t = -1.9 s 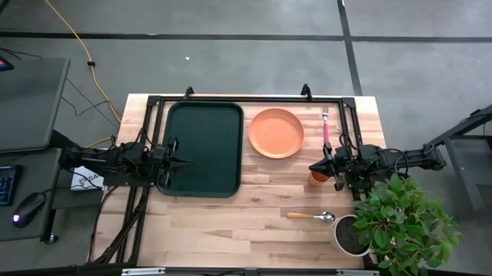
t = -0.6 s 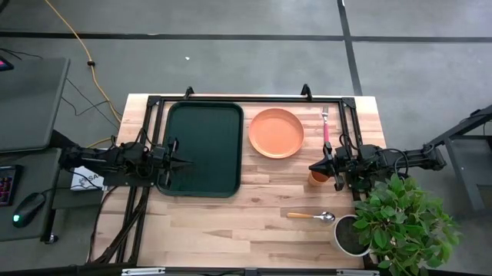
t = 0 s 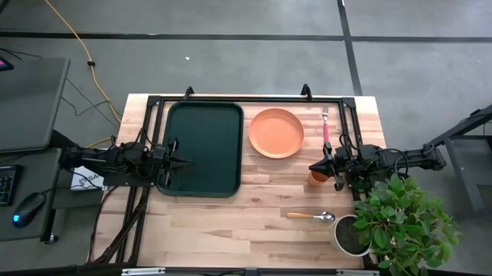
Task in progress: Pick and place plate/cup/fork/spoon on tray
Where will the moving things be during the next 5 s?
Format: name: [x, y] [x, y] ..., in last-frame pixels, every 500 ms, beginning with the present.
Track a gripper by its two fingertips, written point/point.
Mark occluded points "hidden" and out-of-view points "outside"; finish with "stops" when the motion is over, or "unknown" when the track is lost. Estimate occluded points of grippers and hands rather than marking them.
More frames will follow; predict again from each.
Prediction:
orange plate: [276, 133] [276, 133] [276, 133] [276, 133] [276, 133] [276, 133] [277, 132] [267, 111] [230, 138] [217, 143] [209, 143]
right gripper: [309, 167]/[309, 169] [314, 159]/[313, 161] [322, 134]/[321, 136] [321, 118]/[318, 119] [313, 127]/[306, 128] [305, 136]/[294, 137] [300, 131]/[297, 132] [295, 113]/[292, 114] [256, 127]/[254, 130] [242, 131]/[239, 134] [235, 133]/[229, 136]

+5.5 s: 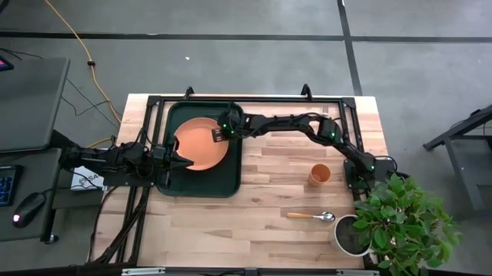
fork with pink handle: [325, 125] [325, 125] [325, 125] hidden hidden hidden hidden hidden [279, 106] [228, 113] [224, 117]
right gripper: [228, 134]/[220, 138] [253, 117]/[247, 126] [313, 130]/[305, 137] [317, 130]/[311, 135] [322, 130]/[316, 134] [326, 130]/[321, 132] [315, 124]/[311, 127] [304, 119]/[301, 121] [286, 115]/[284, 118] [241, 117]/[241, 120] [235, 119]/[234, 122]

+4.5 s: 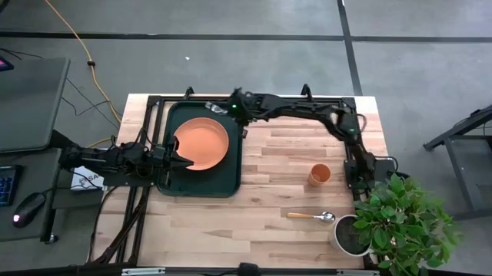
fork with pink handle: [228, 113] [224, 117] [230, 131] [239, 148] [243, 166] [222, 182] [206, 184] [202, 184] [204, 180] [205, 176] [206, 175]
right gripper: [241, 117]/[241, 120] [235, 119]/[234, 122] [241, 132]/[240, 135] [251, 148]/[250, 152] [255, 166]/[254, 169] [234, 183]/[233, 186] [217, 184]/[216, 188] [214, 183]/[214, 186] [215, 179]/[215, 182] [216, 175]/[216, 179] [217, 170]/[217, 176]

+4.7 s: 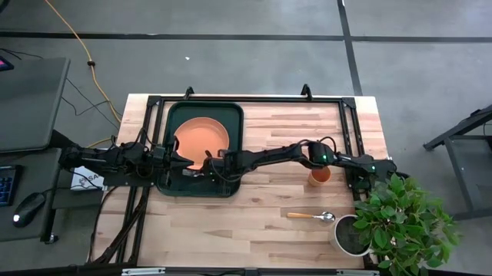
spoon with orange handle: [311, 216] [311, 216] [311, 216] [311, 216] [311, 216] [311, 216] [311, 216] hidden [263, 217] [213, 149] [214, 153]
left gripper: [194, 162]/[194, 164] [194, 162]/[194, 164] [194, 162]/[194, 164] [194, 162]/[194, 164] [194, 162]/[194, 164] [194, 162]/[194, 164] [194, 162]/[194, 164] [194, 162]/[194, 164] [194, 162]/[194, 164] [194, 155]/[194, 157] [193, 150]/[192, 153]
right gripper: [217, 174]/[217, 178] [218, 168]/[218, 175] [225, 166]/[225, 176] [258, 184]/[260, 194] [291, 203]/[295, 212] [304, 211]/[309, 220] [305, 213]/[308, 219] [301, 215]/[303, 218] [266, 214]/[268, 217] [213, 156]/[213, 158] [214, 160]/[214, 162]

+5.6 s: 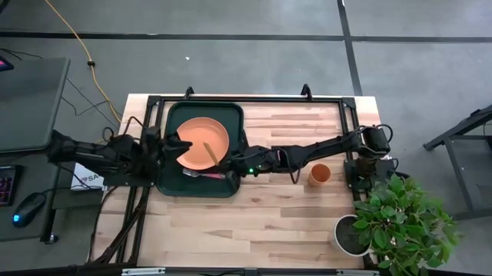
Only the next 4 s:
spoon with orange handle: [214, 159] [213, 158] [213, 155] [213, 153] [213, 153] [211, 145] [210, 140] [218, 150] [228, 152]
left gripper: [192, 143]/[189, 148] [197, 142]/[192, 152] [204, 141]/[200, 153] [208, 141]/[207, 150] [208, 142]/[208, 147] [210, 141]/[210, 146] [214, 156]/[214, 159] [221, 169]/[221, 171] [231, 170]/[231, 172]
right gripper: [215, 166]/[215, 168] [215, 164]/[215, 167] [216, 162]/[216, 164] [218, 157]/[218, 162] [220, 151]/[220, 162] [230, 148]/[233, 166] [239, 153]/[239, 159] [225, 151]/[225, 155] [224, 149]/[224, 151]

